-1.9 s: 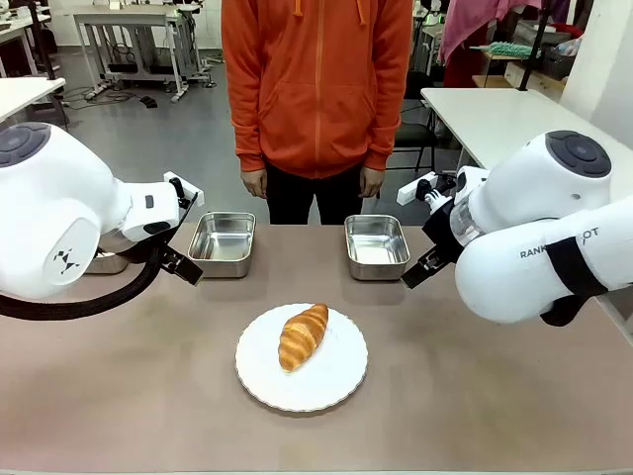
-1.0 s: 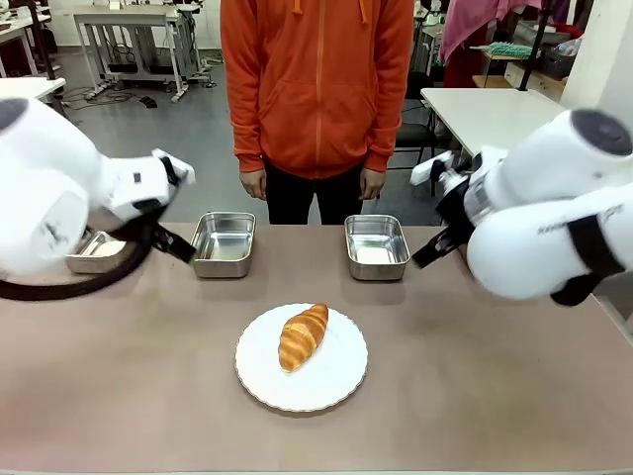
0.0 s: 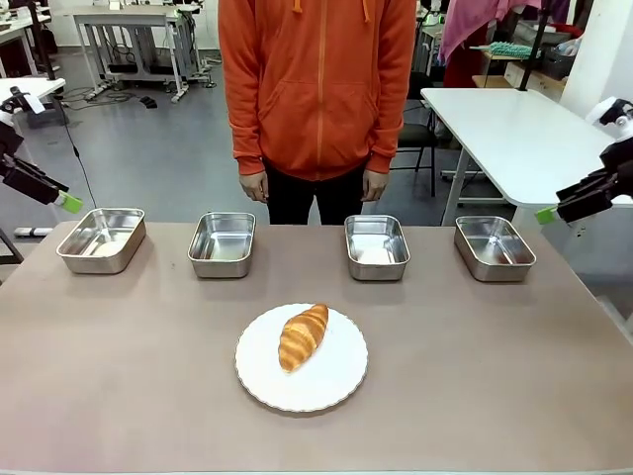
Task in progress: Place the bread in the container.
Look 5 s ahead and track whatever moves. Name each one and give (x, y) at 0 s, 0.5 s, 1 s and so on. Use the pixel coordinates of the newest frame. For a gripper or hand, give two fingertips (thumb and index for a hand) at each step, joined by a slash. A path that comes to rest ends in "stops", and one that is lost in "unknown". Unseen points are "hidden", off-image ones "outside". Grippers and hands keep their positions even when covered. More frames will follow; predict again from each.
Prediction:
hand on the left: (267, 196)/(265, 202) (267, 196)/(265, 203) (265, 194)/(263, 200) (265, 193)/(263, 200) (266, 192)/(264, 199) (266, 192)/(264, 198) (266, 192)/(264, 197) (266, 192)/(264, 197) (266, 192)/(264, 197) (270, 191)/(269, 197) (289, 193)/(287, 200)
hand on the right: (364, 194)/(362, 200) (363, 194)/(361, 200) (360, 192)/(359, 198) (355, 188)/(355, 195) (357, 187)/(358, 193) (358, 186)/(359, 192) (358, 186)/(358, 192) (359, 187)/(357, 193) (376, 193)/(381, 200) (423, 205)/(441, 212) (454, 210)/(477, 216)
robot's left gripper: (82, 209)/(70, 193) (78, 201)/(65, 184) (29, 158)/(20, 148) (24, 147)/(10, 135) (34, 153)/(19, 140) stops
robot's right gripper: (557, 200)/(538, 218) (563, 191)/(541, 207) (588, 160)/(570, 172) (599, 166)/(582, 175) stops

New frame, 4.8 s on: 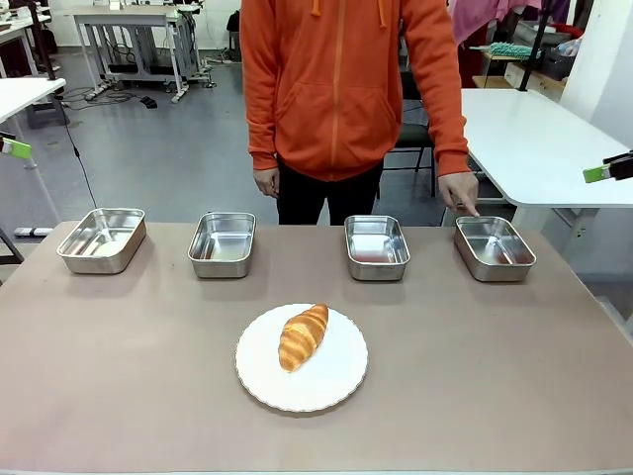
hand on the left: (277, 191)/(276, 198) (301, 196)/(299, 203) (304, 195)/(302, 202) (290, 194)/(288, 201) (276, 193)/(275, 200) (262, 192)/(261, 199) stops
robot's right gripper: (603, 167)/(584, 176) (603, 167)/(584, 176) (602, 167)/(583, 176) (552, 163)/(519, 169) (463, 211)/(419, 215) (437, 239)/(390, 242) (439, 238)/(390, 237) (364, 280)/(309, 264) (338, 312)/(288, 294) (336, 334)/(288, 319) (330, 343)/(283, 328)

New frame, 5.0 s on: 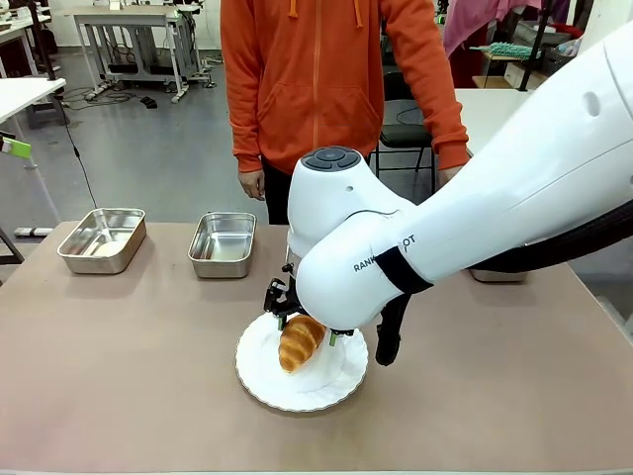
croissant: (303, 336) (302, 338) (302, 339) (311, 311) (323, 276) (345, 243) (411, 220) (448, 201) (477, 188) (500, 203) (505, 224)
robot's right gripper: (330, 343)/(283, 328) (328, 347)/(282, 332) (318, 348)/(288, 339) (313, 345)/(291, 338) (313, 335)/(293, 328) (357, 243)/(334, 235) (448, 213)/(426, 213) (443, 214)/(421, 214) (490, 182)/(470, 178) (500, 210)/(481, 208) (505, 231)/(488, 231)

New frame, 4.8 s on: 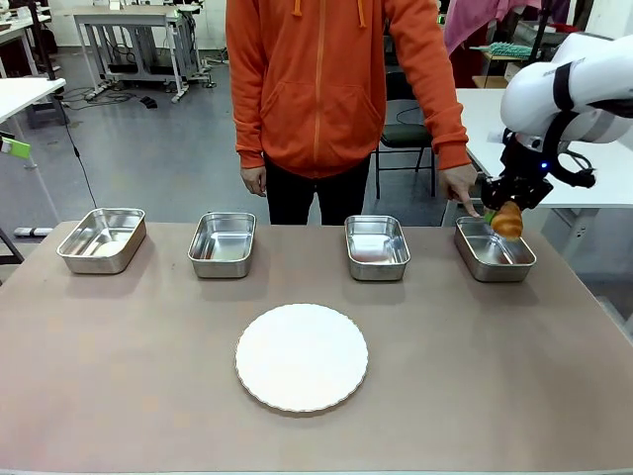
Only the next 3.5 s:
croissant: (505, 219) (504, 233) (504, 234) (488, 245) (491, 248) stops
hand on the right: (449, 199)/(478, 216) (449, 199)/(477, 216) (449, 199)/(476, 216) (446, 200)/(475, 212) (440, 201)/(475, 205) (380, 192)/(385, 198) (364, 194)/(363, 201) (366, 193)/(364, 201)
robot's right gripper: (505, 223)/(488, 222) (506, 235)/(483, 235) (511, 235)/(482, 236) (518, 228)/(482, 229) (516, 231)/(481, 232) (509, 226)/(474, 226) (517, 232)/(475, 232) (520, 269)/(475, 272)

